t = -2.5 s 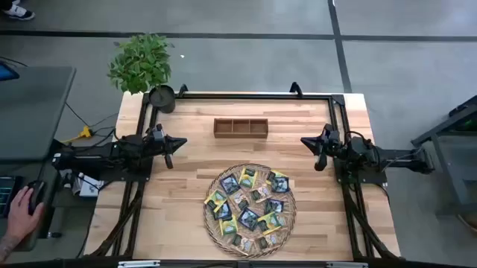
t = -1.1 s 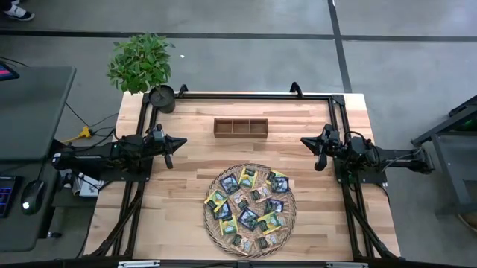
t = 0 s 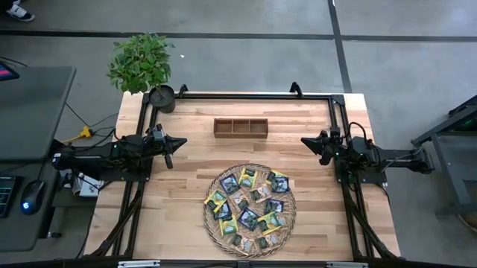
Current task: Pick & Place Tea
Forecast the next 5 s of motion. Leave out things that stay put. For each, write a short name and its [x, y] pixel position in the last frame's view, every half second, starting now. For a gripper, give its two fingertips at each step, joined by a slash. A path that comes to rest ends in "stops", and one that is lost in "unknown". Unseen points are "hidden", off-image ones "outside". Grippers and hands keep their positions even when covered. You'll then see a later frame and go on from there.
robot's left gripper: [188, 141]/[188, 141] [188, 142]/[188, 142] [188, 140]/[188, 140] [192, 139]/[192, 139] [211, 149]/[211, 149] [238, 160]/[238, 160] [257, 169]/[257, 169] [258, 166]/[258, 166] [260, 171]/[260, 171] [269, 171]/[269, 171] [266, 170]/[266, 170]
robot's right gripper: [301, 139]/[301, 139] [303, 135]/[303, 135] [300, 147]/[300, 147] [295, 148]/[295, 148] [295, 157]/[295, 157] [296, 165]/[296, 165] [294, 180]/[294, 180] [290, 187]/[290, 187] [288, 184]/[288, 184] [285, 186]/[285, 186] [285, 188]/[285, 188]

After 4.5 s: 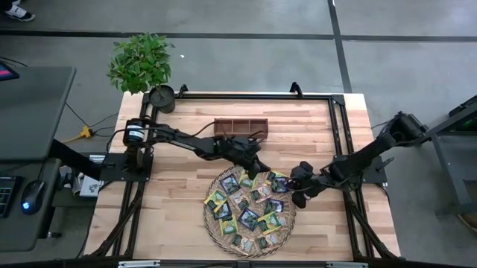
robot's left gripper: [269, 171]/[269, 171] [266, 170]/[266, 170] [266, 168]/[266, 168] [265, 169]/[265, 169] [265, 168]/[265, 168] [265, 172]/[265, 172] [263, 177]/[265, 177] [268, 179]/[273, 179] stops

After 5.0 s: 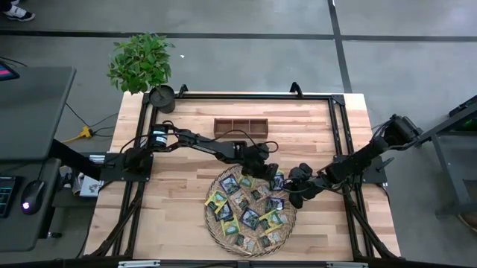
dark blue tea packet: [277, 182] [277, 182] [279, 180] [264, 161] [249, 142] [235, 124] [231, 122] [226, 117] [224, 118] [223, 121] [223, 122]
robot's left gripper: [271, 179]/[272, 179] [272, 179]/[272, 179] [278, 177]/[278, 177] [268, 155]/[268, 155] [241, 132]/[241, 132] [231, 121]/[231, 121] [229, 116]/[229, 116] [226, 111]/[226, 111] [224, 112]/[224, 112] [217, 116]/[217, 116] [220, 113]/[220, 113]

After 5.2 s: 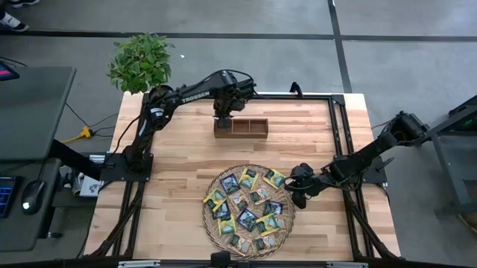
robot's left gripper: [220, 114]/[220, 114] [222, 116]/[222, 116] [222, 117]/[222, 117] [221, 115]/[221, 115] [222, 116]/[222, 116] [222, 116]/[222, 116] [220, 110]/[220, 115] [224, 116]/[225, 120] [242, 114]/[243, 117] [238, 148]/[239, 150] [231, 178]/[232, 179]

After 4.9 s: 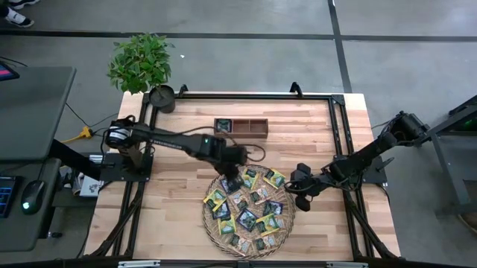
robot's left gripper: [235, 174]/[237, 176] [227, 189]/[228, 190] [222, 197]/[223, 199] [205, 212]/[206, 213] [206, 217]/[208, 218] [209, 219]/[211, 220] [209, 219]/[210, 220] [208, 219]/[210, 220] [208, 219]/[210, 219] [211, 214]/[214, 214] [210, 212]/[218, 212]
robot's right gripper: [286, 192]/[286, 191] [284, 194]/[284, 194] [273, 192]/[273, 192] [245, 207]/[245, 207] [231, 212]/[231, 212] [228, 212]/[228, 212] [227, 209]/[227, 209] [227, 210]/[227, 210] [228, 210]/[228, 210] [228, 207]/[228, 207] [229, 206]/[229, 206]

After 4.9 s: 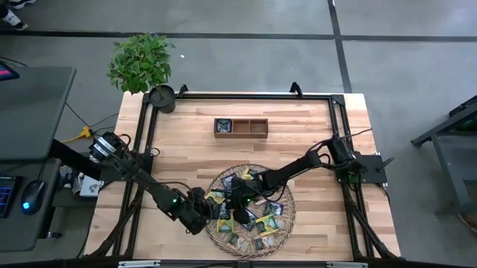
dark blue tea packet: [221, 211] [223, 208] [224, 208] [224, 207] [224, 207] [223, 208] [218, 197] [218, 168] [218, 140] [220, 132] [222, 129]
yellow-green tea packet: [215, 196] [217, 193] [218, 192] [219, 191] [221, 191] stops
robot's left gripper: [210, 213]/[217, 213] [213, 209]/[221, 209] [214, 208]/[220, 207] [216, 207]/[216, 207] [216, 206]/[216, 206] [219, 208]/[219, 208] [212, 196]/[212, 196] [217, 165]/[217, 165] [219, 122]/[219, 122] [222, 119]/[222, 119] [223, 115]/[223, 115]
robot's right gripper: [229, 206]/[229, 206] [228, 206]/[228, 206] [228, 206]/[228, 206] [228, 206]/[228, 206] [229, 205]/[229, 205] [238, 198]/[238, 198] [253, 202]/[253, 202] [262, 202]/[262, 202] [260, 200]/[260, 200] stops

